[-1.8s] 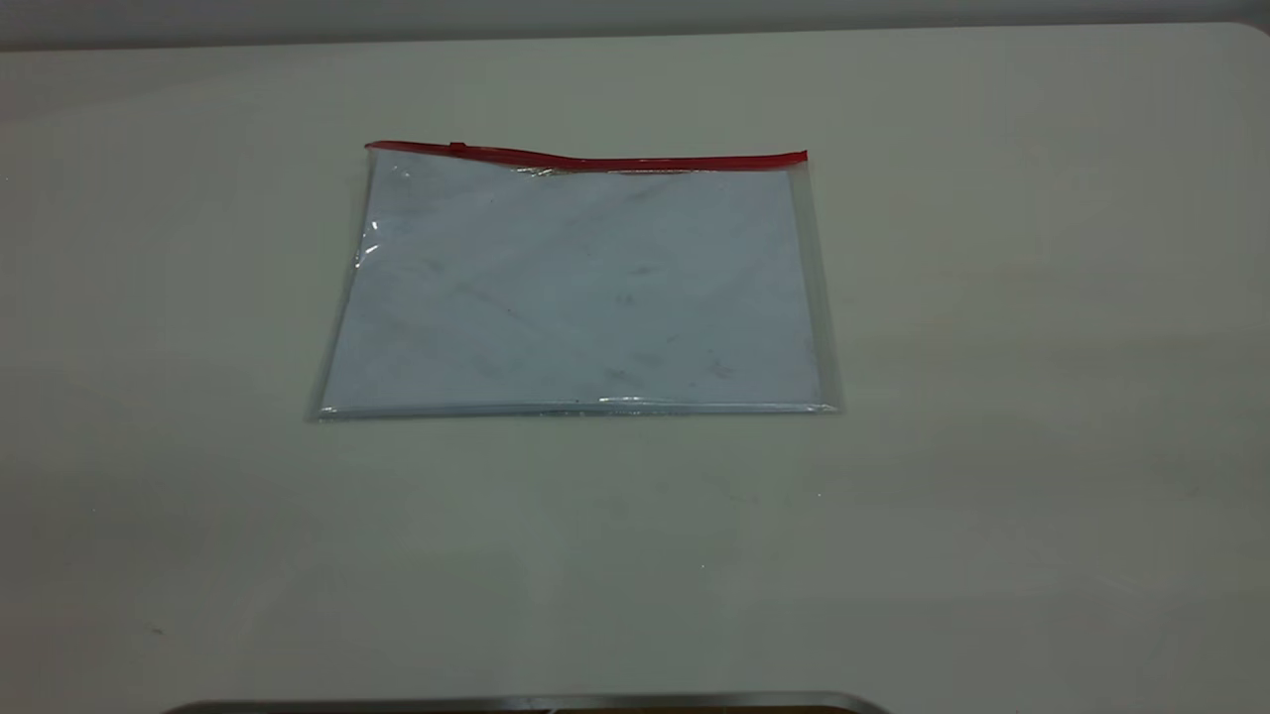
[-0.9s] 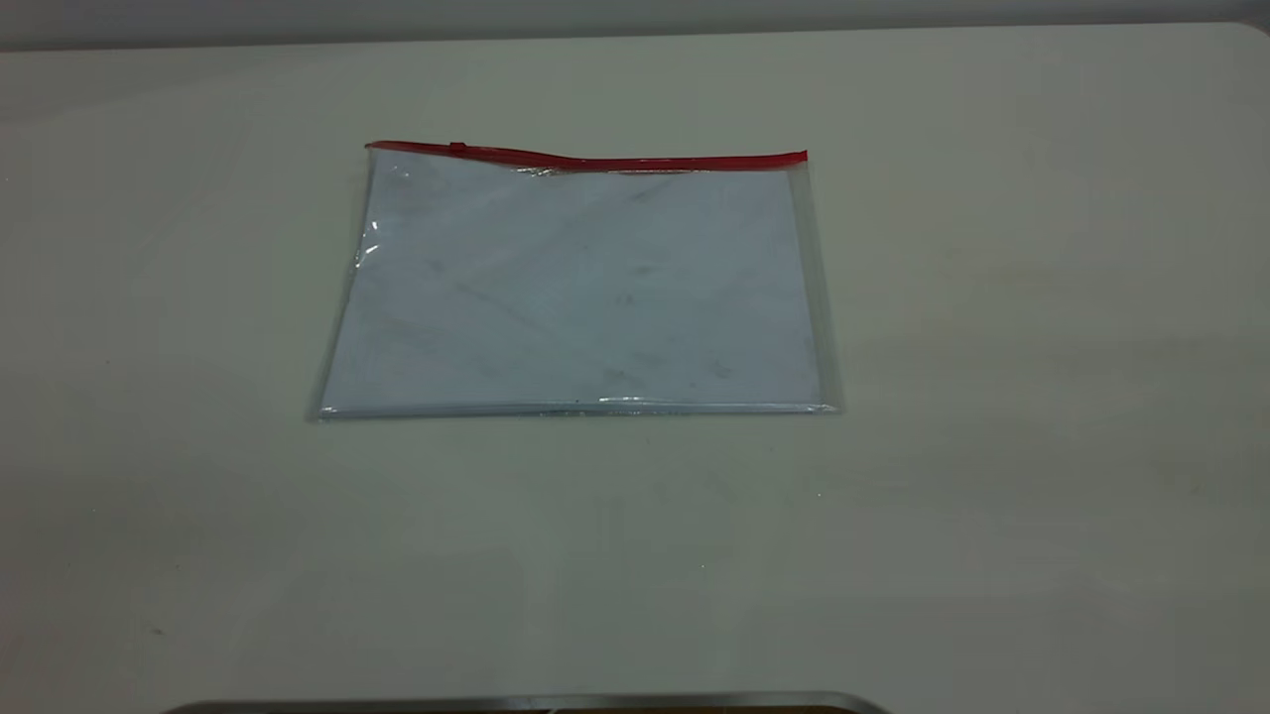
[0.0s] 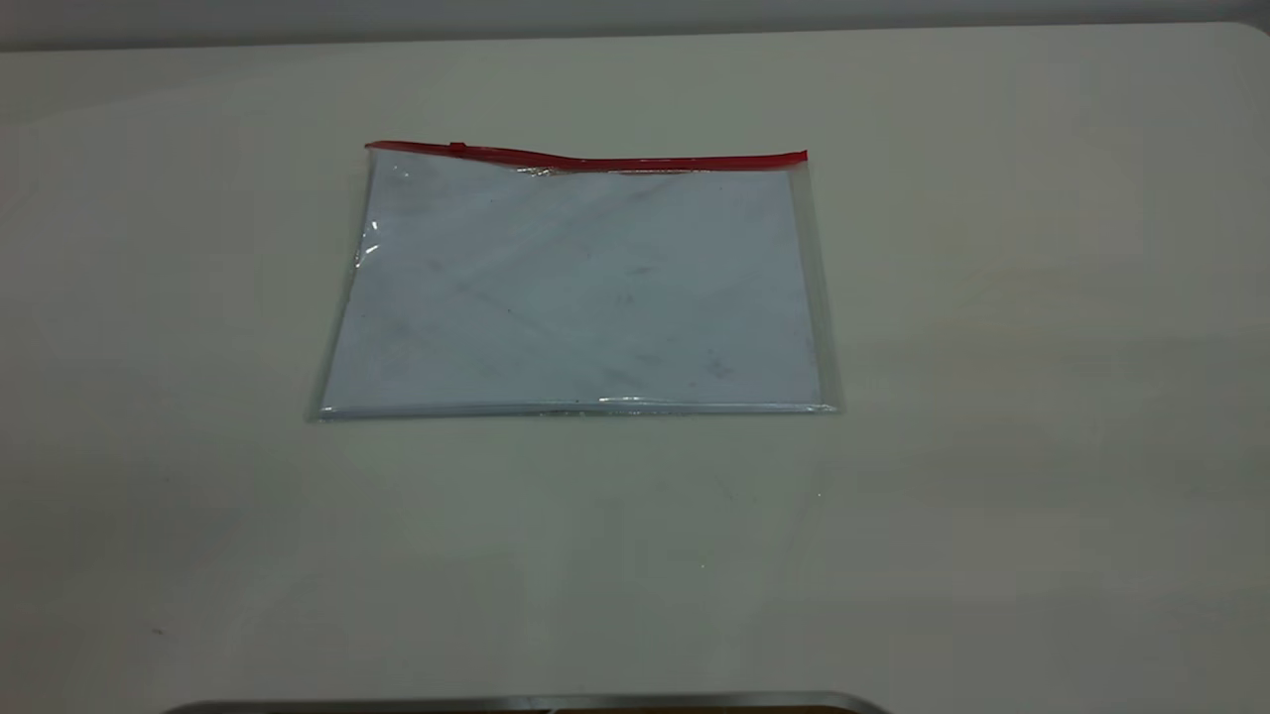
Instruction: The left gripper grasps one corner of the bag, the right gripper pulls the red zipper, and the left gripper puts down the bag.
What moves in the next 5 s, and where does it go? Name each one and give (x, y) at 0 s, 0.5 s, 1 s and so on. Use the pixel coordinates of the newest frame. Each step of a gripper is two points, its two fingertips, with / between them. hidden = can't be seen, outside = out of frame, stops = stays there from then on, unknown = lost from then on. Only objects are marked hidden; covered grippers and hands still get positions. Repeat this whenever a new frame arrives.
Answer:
clear plastic bag with red zipper: (581, 284) (581, 284) (581, 284) (581, 284) (581, 284) (583, 284) (587, 284) (590, 278) (589, 292) (583, 336) (581, 345)
robot's left gripper: outside outside outside outside (269, 139)/(326, 118) (366, 202)/(414, 188) (380, 199)/(425, 187) (417, 198)/(433, 195) (441, 170)/(443, 171) (437, 205)/(437, 207) (436, 203)/(436, 206)
robot's right gripper: outside outside outside outside outside outside outside outside (627, 4)/outside (513, 85)/(549, 73) (507, 140)/(546, 130)

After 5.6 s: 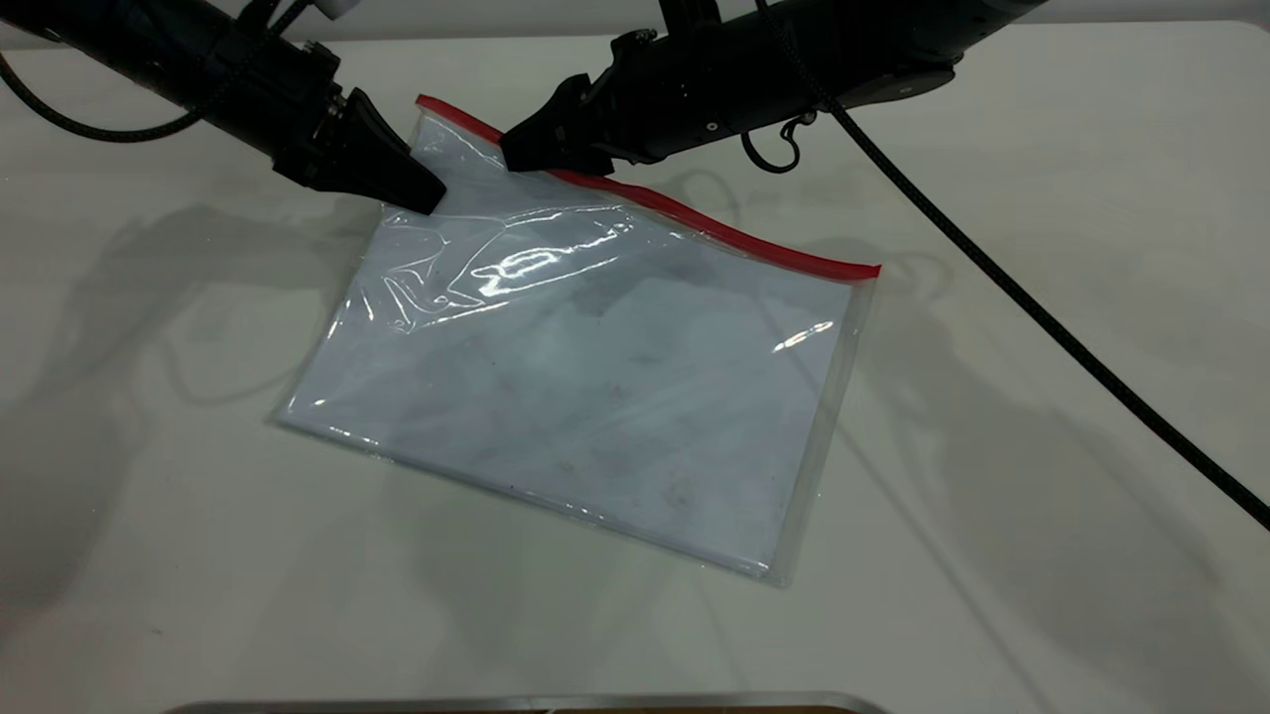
clear plastic bag with red zipper: (579, 345) (569, 330) (559, 314) (527, 286) (497, 246) (487, 223) (482, 224) (482, 244) (498, 294) (504, 315) (504, 315)
robot's left gripper: (438, 199)/(438, 201) (438, 199)/(438, 201) (443, 171)/(443, 173) (431, 73)/(432, 74) (424, 9)/(425, 11) outside outside (399, 31)/(400, 30) (391, 62)/(397, 15) outside outside
robot's right gripper: (499, 151)/(528, 142) (506, 148)/(517, 144) (514, 135)/(517, 134) (542, 102)/(545, 101) (581, 103)/(583, 102) (720, 197)/(722, 197) (791, 254)/(792, 254) (785, 112)/(795, 109) outside outside outside

